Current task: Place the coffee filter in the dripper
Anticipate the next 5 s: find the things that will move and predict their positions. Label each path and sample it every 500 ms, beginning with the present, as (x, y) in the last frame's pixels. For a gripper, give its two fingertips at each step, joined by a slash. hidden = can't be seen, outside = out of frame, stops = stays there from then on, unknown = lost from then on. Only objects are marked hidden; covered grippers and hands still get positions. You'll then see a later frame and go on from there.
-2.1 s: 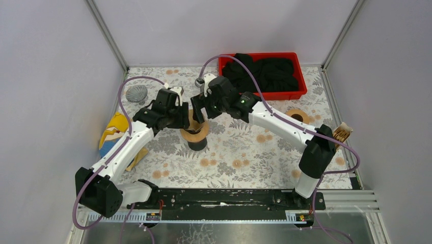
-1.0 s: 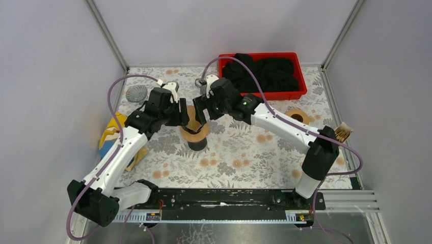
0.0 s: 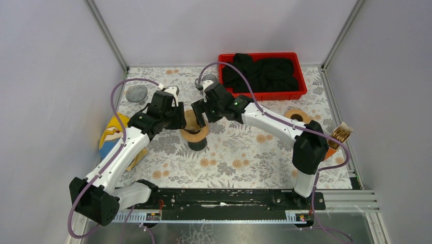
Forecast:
robot's right gripper: (198, 122)/(214, 114) (198, 124)/(214, 115) (196, 121)/(212, 112) (193, 124)/(207, 115) (194, 131)/(208, 121) (195, 130)/(209, 120) (195, 129)/(209, 119) (193, 126)/(208, 116) (195, 122)/(210, 112) stops

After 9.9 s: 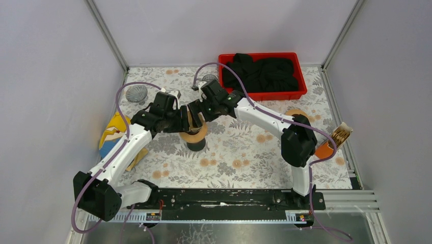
robot's left gripper: (178, 129)/(189, 128) (177, 129)/(189, 129) (177, 129)/(189, 129) (177, 129)/(189, 129) (175, 125)/(188, 124) (174, 124)/(186, 123) (176, 125)/(186, 124) (174, 124)/(187, 123) (173, 120)/(187, 119) (167, 113)/(183, 111) (149, 108)/(165, 103)
robot's right gripper: (194, 124)/(209, 116) (192, 122)/(206, 113) (193, 128)/(207, 120) (194, 131)/(207, 122) (194, 130)/(207, 122) (194, 130)/(207, 122) (193, 125)/(206, 116) (193, 121)/(207, 111) (193, 119)/(206, 110) (200, 104)/(216, 95) (210, 92)/(224, 83)

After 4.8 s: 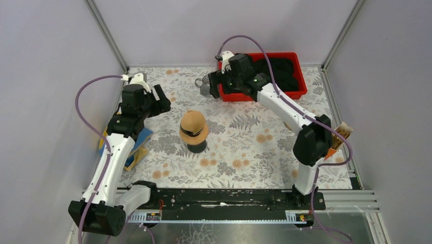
clear glass pitcher: (209, 86) (209, 86) (209, 86) (209, 87) (210, 94) (218, 109) (232, 120) (239, 129) stops
robot's left gripper: (153, 106)/(169, 101) (149, 113)/(166, 108) (150, 114)/(166, 109) (150, 114)/(166, 109) (150, 114)/(166, 109) (150, 114)/(166, 109) (149, 114)/(165, 108) (149, 113)/(165, 108) (149, 113)/(165, 107) (149, 111)/(166, 106) (143, 102)/(161, 96)
robot's right gripper: (210, 92)/(226, 85) (205, 93)/(217, 84) (202, 89)/(211, 79) (203, 90)/(206, 86) (205, 93)/(205, 93) (211, 106)/(211, 106) (231, 119)/(231, 119) (235, 126)/(235, 126) (229, 131)/(234, 128) (227, 127)/(238, 121) (243, 120)/(259, 114)

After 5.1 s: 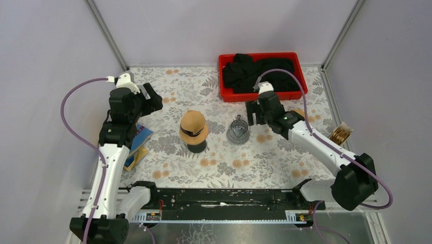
wooden ring dripper holder: (296, 119) (296, 119) (296, 119) (296, 120) (296, 121) (296, 121) (286, 117) (268, 115) (251, 120) (247, 123) (243, 125)
robot's left gripper: (142, 103)/(160, 97) (141, 110)/(161, 104) (140, 113)/(161, 108) stops
robot's right gripper: (250, 117)/(268, 113) (276, 110)/(294, 113) (283, 110)/(300, 116) (283, 116)/(295, 120) (285, 117)/(293, 119) (283, 116)/(292, 119) (272, 114)/(281, 116) (253, 114)/(262, 114) (236, 122)/(245, 120) (230, 128)/(238, 125) (229, 130)/(237, 127)

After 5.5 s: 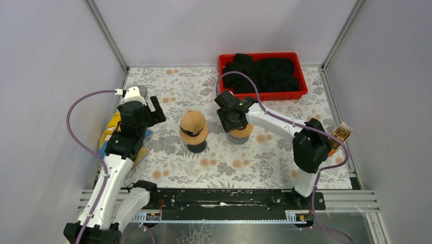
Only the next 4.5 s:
robot's left gripper: (140, 114)/(161, 109) (140, 114)/(161, 109) (140, 114)/(161, 109) (140, 114)/(161, 109) (139, 114)/(160, 108) (137, 117)/(154, 108) (126, 111)/(135, 97) (127, 110)/(130, 96) (128, 106)/(130, 96) (133, 102)/(133, 101)
robot's right gripper: (228, 130)/(236, 126) (227, 130)/(235, 127) (227, 131)/(235, 127) (225, 132)/(237, 127) (226, 125)/(243, 118) (243, 123)/(262, 117) (248, 119)/(267, 115) stops

